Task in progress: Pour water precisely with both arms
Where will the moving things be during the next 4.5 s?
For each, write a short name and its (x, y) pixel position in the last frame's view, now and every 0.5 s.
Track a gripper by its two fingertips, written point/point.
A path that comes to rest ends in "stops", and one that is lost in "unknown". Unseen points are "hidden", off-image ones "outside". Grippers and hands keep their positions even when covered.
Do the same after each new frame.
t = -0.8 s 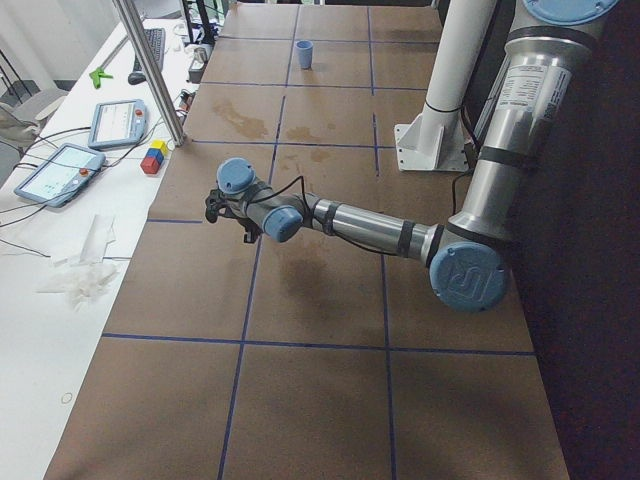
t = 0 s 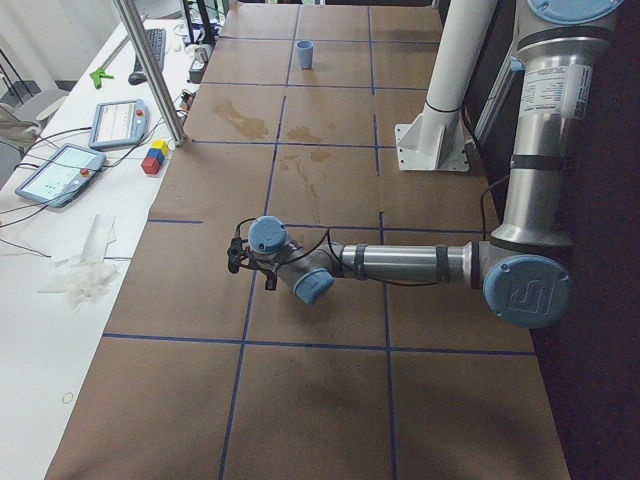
robot's left gripper: (275, 275)/(276, 275) (284, 276)/(284, 275) (292, 279)/(292, 276) (292, 284)/(293, 268) (281, 293)/(286, 265) (262, 311)/(272, 281) (260, 337)/(271, 302) (287, 355)/(294, 318) stops

